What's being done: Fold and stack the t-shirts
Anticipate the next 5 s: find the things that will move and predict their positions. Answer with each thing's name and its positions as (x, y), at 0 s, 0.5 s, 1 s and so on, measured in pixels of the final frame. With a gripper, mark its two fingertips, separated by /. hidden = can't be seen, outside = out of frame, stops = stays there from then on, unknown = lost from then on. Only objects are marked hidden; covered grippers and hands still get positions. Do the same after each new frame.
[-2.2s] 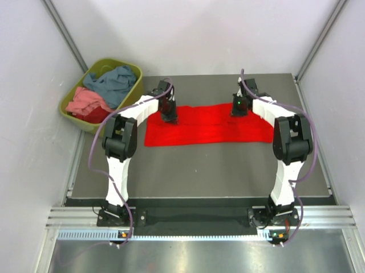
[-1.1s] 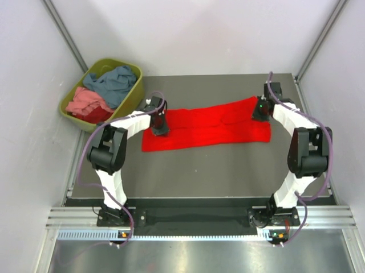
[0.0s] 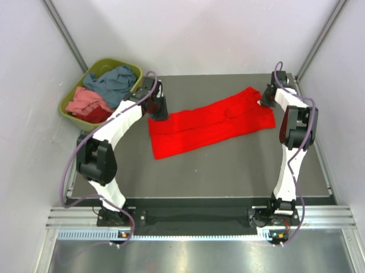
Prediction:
red t-shirt: (211, 123) (216, 118) (216, 118) (215, 119) (208, 125) (203, 129) (202, 130) (210, 125) (213, 124) (213, 124) (213, 128)
robot's left gripper: (166, 120)/(169, 119) (167, 112)/(172, 111) (155, 120)/(160, 120) (158, 124)/(158, 124) (151, 142)/(151, 142) (140, 136)/(144, 136) (148, 127)/(153, 126) (163, 130)/(168, 129) (165, 144)/(170, 143) (168, 146)/(168, 146) (170, 159)/(170, 159)
robot's right gripper: (263, 106)/(263, 106) (263, 92)/(263, 92) (265, 84)/(268, 86) (261, 105)/(267, 108) (258, 115)/(263, 120) (257, 112)/(262, 116) (258, 110)/(259, 110) (260, 95)/(260, 95) (261, 96)/(266, 100) (241, 131)/(247, 136) (207, 168)/(214, 171)

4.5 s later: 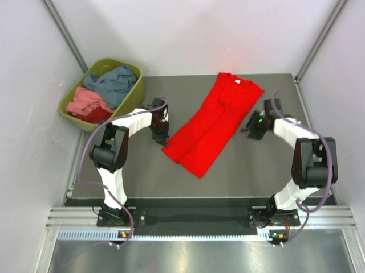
red t-shirt: (213, 124) (213, 128) (212, 129) (212, 131) (218, 137) (219, 138) (219, 138) (220, 138) (222, 132) (222, 122) (222, 119)
robot's left gripper: (168, 146)/(168, 146) (170, 159)/(170, 159) (170, 160)/(170, 160) (170, 162)/(170, 162) (178, 174)/(183, 174) (182, 183)/(186, 183) (180, 183)/(185, 183) (186, 186)/(186, 186) (201, 168)/(201, 168) (203, 137)/(203, 137) (206, 122)/(206, 122)
robot's right gripper: (241, 131)/(247, 136) (207, 168)/(214, 171) (204, 177)/(211, 179) (208, 181)/(208, 181) (230, 189)/(230, 189) (232, 190)/(232, 190) (233, 191)/(233, 191) (234, 191)/(234, 191) (234, 173)/(234, 173) (238, 149)/(238, 149) (240, 133)/(240, 133)

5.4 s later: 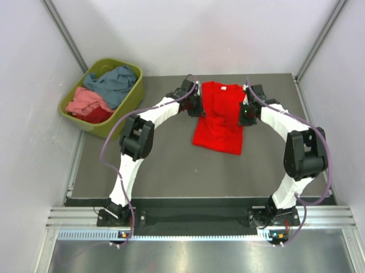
red t-shirt: (222, 118) (222, 117) (222, 117) (222, 117) (222, 117) (222, 117) (222, 120) (223, 125) stops
robot's left gripper: (206, 116)/(206, 116) (207, 111)/(208, 111) (200, 110)/(202, 110) (202, 114)/(203, 113) (197, 120)/(199, 119) (194, 134)/(197, 134) (196, 139)/(196, 139) (194, 152)/(196, 152) (204, 129)/(206, 129) (203, 127)/(205, 127) (202, 124)/(207, 123)
robot's right gripper: (239, 125)/(239, 125) (239, 122)/(242, 122) (240, 124)/(241, 125) (237, 128)/(238, 128) (240, 123)/(243, 124) (239, 144)/(245, 145) (241, 151)/(241, 151) (246, 160)/(248, 161) (246, 137)/(248, 137) (244, 129)/(245, 129) (245, 125)/(249, 126)

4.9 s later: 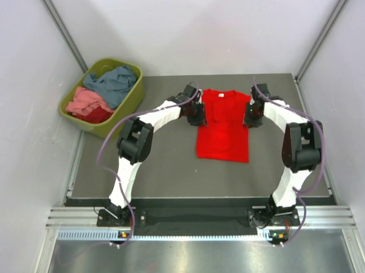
red t-shirt: (224, 125) (224, 125) (224, 125) (224, 125) (224, 125) (225, 127) (226, 128) (226, 122) (225, 115) stops
robot's left gripper: (203, 125)/(207, 125) (195, 150)/(200, 149) (197, 156)/(201, 154) (200, 156)/(200, 156) (198, 156)/(202, 155) (200, 159)/(200, 159) (204, 159)/(204, 159) (208, 121)/(208, 121) (204, 95)/(204, 95) (202, 94)/(203, 93) (196, 104)/(198, 103)
robot's right gripper: (245, 126)/(248, 127) (247, 156)/(254, 159) (245, 161)/(251, 164) (249, 160)/(249, 160) (249, 161)/(249, 161) (252, 161)/(252, 161) (258, 160)/(258, 160) (256, 130)/(256, 130) (246, 94)/(246, 94) (241, 91)/(244, 94) (244, 104)/(251, 106)

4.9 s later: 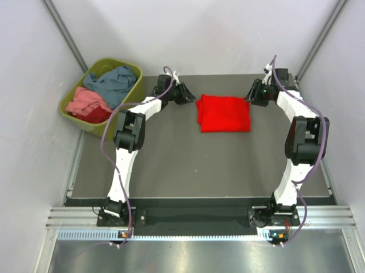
red t-shirt: (224, 114) (225, 115) (222, 120) stops
robot's left gripper: (195, 100)/(197, 99) (203, 120)/(205, 119) (199, 126)/(201, 125) (199, 126)/(199, 126) (196, 124)/(198, 123) (206, 105)/(208, 104) (201, 102)/(202, 101) (194, 106)/(196, 105) (193, 125)/(194, 125) (199, 127)/(199, 127) (203, 128)/(203, 128)
robot's right gripper: (244, 101)/(251, 103) (244, 121)/(250, 123) (244, 133)/(245, 133) (244, 132)/(245, 132) (246, 131)/(250, 132) (245, 110)/(246, 110) (240, 106)/(240, 107) (240, 102)/(244, 103) (203, 116)/(208, 116) (203, 120)/(205, 120) (201, 119)/(201, 119)

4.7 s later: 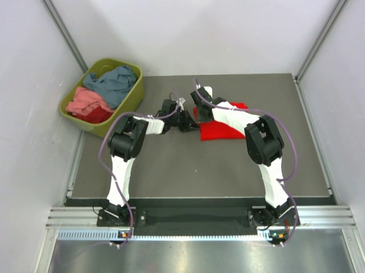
robot's left gripper: (201, 128)/(201, 128) (205, 130)/(205, 130) (196, 127)/(197, 127) (206, 104)/(206, 104) (205, 110)/(205, 110) (204, 104)/(204, 104) (197, 110)/(198, 110) (179, 125)/(193, 124) (164, 124)/(180, 126) (173, 133)/(180, 133) (203, 109)/(203, 109)
robot's right gripper: (203, 120)/(203, 120) (201, 123)/(201, 123) (199, 123)/(202, 123) (220, 115)/(221, 115) (244, 131)/(244, 131) (243, 129)/(245, 129) (234, 115)/(252, 118) (233, 114)/(251, 116) (210, 105)/(227, 105) (220, 104)/(233, 104) (236, 107)/(250, 108)

